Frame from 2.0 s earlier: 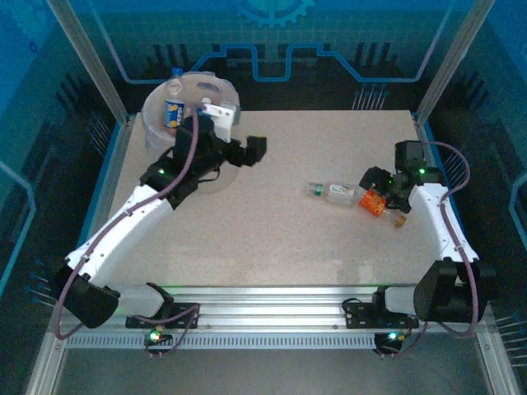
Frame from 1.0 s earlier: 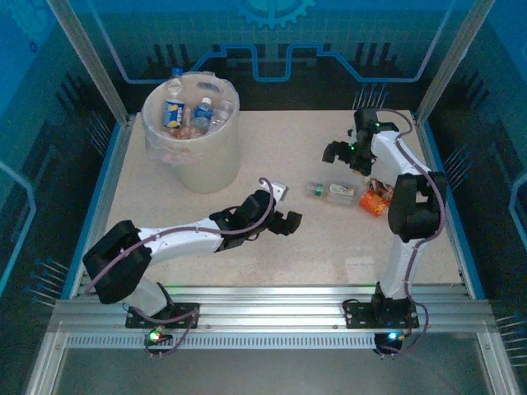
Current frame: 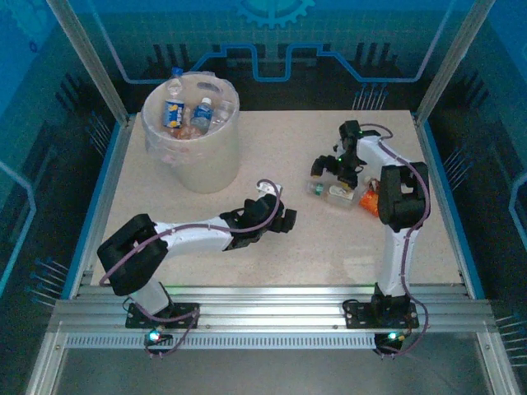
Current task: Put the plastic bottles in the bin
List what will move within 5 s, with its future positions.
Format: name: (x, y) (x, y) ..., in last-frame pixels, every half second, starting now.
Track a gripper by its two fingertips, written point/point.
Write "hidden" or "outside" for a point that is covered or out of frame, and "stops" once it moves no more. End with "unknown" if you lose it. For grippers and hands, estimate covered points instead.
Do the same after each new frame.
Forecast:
clear bottle with green neck band: (331, 193) (330, 202) (320, 205) (323, 202) (325, 200) (322, 199) (320, 185) (315, 152) (253, 118) (176, 84) (173, 95)
robot's left gripper: (261, 205)/(289, 212) (258, 208)/(286, 212) (264, 208)/(292, 212) (300, 196)/(321, 215) (309, 180)/(325, 202) (313, 189)/(328, 210) (311, 200)/(318, 208) (305, 171)/(314, 181) (215, 96)/(231, 102) (168, 97)/(184, 99) (160, 105)/(179, 105)
robot's right gripper: (315, 177)/(339, 186) (313, 188)/(337, 198) (308, 197)/(331, 209) (314, 191)/(337, 205) (333, 176)/(356, 191) (361, 169)/(386, 187) (362, 171)/(387, 189) (363, 176)/(388, 193) stops

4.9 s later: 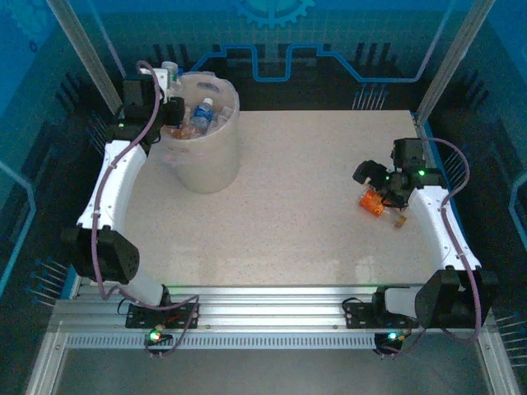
clear bottle with green neck band: (171, 90) (180, 114) (181, 119) stops
orange-label bottle with gold cap: (381, 208) (381, 208) (381, 208) (381, 208) (381, 208) (372, 209) (364, 210) (355, 211) (351, 215) (346, 217) (341, 214)
robot's left gripper: (159, 102)/(176, 103) (155, 106)/(183, 106) (149, 107)/(183, 107) (210, 134)/(242, 142) (259, 168)/(286, 182) (265, 177)/(292, 190) (267, 180)/(294, 192) (267, 179)/(294, 191) (266, 179)/(293, 189) (263, 178)/(291, 187) (251, 176)/(281, 180)
robot's right gripper: (360, 177)/(385, 194) (358, 178)/(384, 194) (362, 178)/(389, 194) (373, 184)/(397, 201) (368, 186)/(392, 202) (360, 191)/(385, 204) (332, 195)/(358, 206) (324, 176)/(349, 187) (339, 199)/(364, 211) (330, 214)/(356, 224) (332, 224)/(346, 228)

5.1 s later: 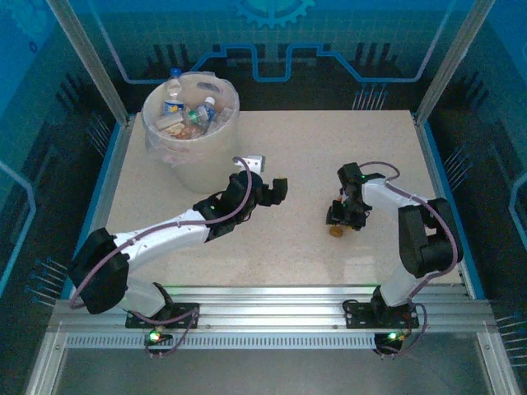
orange-label bottle with gold cap: (339, 213) (319, 188) (292, 175) (276, 173) (268, 167) (234, 121) (200, 89) (191, 89) (192, 96) stops
robot's left gripper: (251, 176)/(281, 180) (247, 170)/(276, 172) (257, 163)/(279, 169) (273, 161)/(285, 169) (279, 163)/(284, 167) (243, 116)/(256, 121) (187, 74)/(204, 78) (181, 84)/(199, 90) (176, 85)/(206, 96) (162, 81)/(196, 92) (156, 116)/(191, 119)
robot's right gripper: (332, 224)/(346, 228) (315, 209)/(329, 209) (283, 193)/(293, 189) (268, 194)/(275, 188) (264, 194)/(273, 184) (275, 186)/(296, 169) (299, 173)/(329, 164) (321, 168)/(353, 167) (356, 163)/(387, 173) (376, 165)/(403, 179) (386, 168)/(411, 183)

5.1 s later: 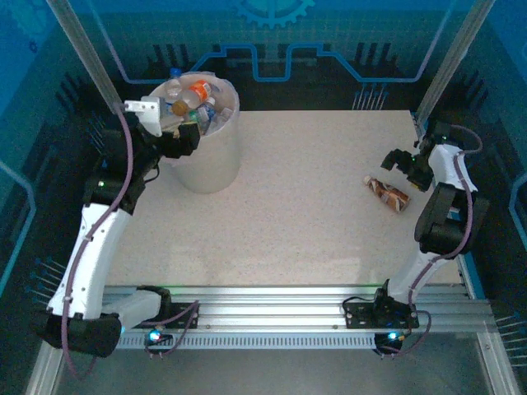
brown coffee bottle: (388, 194) (388, 194) (388, 194) (379, 199) (375, 201) (365, 203) (361, 202) (357, 202) (352, 201) (335, 191) (292, 168)
robot's left gripper: (158, 123)/(192, 124) (170, 149)/(199, 146) (174, 148)/(201, 144) (176, 147)/(204, 144) (179, 148)/(206, 145) (180, 148)/(207, 145) (180, 148)/(207, 145) (180, 148)/(207, 145) (180, 149)/(207, 146) (179, 149)/(206, 145) (205, 147)/(231, 147)
robot's right gripper: (386, 169)/(410, 184) (381, 173)/(404, 187) (376, 173)/(397, 188) (371, 185)/(392, 201) (362, 189)/(385, 202) (352, 195)/(376, 205) (343, 203)/(370, 209) (346, 212)/(368, 215) (344, 212)/(360, 213) (332, 207)/(347, 206) (291, 188)/(304, 183)

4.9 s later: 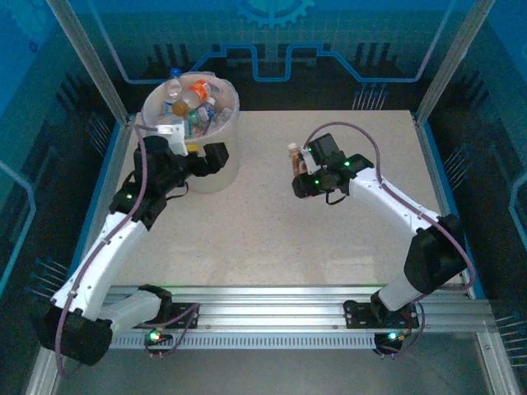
brown coffee bottle: (301, 170) (270, 163) (257, 163) (253, 161) (242, 146) (210, 103) (199, 82) (206, 89) (210, 102) (214, 113) (214, 115)
robot's left gripper: (198, 147)/(225, 145) (229, 146)/(250, 148) (247, 139)/(259, 141) (250, 138)/(255, 138) (229, 117)/(235, 117) (178, 73)/(186, 72) (179, 61)/(188, 60) (190, 65)/(199, 66) (196, 78)/(208, 82) (181, 81)/(204, 88) (152, 87)/(189, 92)
robot's right gripper: (299, 188)/(312, 184) (267, 180)/(277, 174) (254, 186)/(263, 179) (252, 188)/(264, 177) (260, 184)/(280, 164) (271, 177)/(295, 158) stops

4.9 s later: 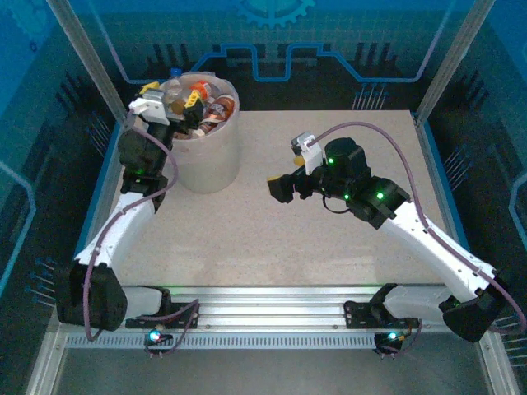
robot's left gripper: (158, 84)/(193, 91) (129, 107)/(168, 105) (144, 167)/(174, 161) (160, 197)/(190, 194) (160, 199)/(191, 198) (162, 195)/(192, 194) (167, 190)/(196, 189) (171, 183)/(198, 183) stops
robot's right gripper: (270, 180)/(294, 162) (282, 172)/(311, 158) (327, 165)/(360, 166) (348, 173)/(380, 177) (348, 180)/(380, 185) (346, 184)/(377, 187) (345, 186)/(376, 187) (341, 183)/(371, 181) (348, 181)/(378, 179) (343, 185)/(371, 181) (336, 190)/(362, 184)

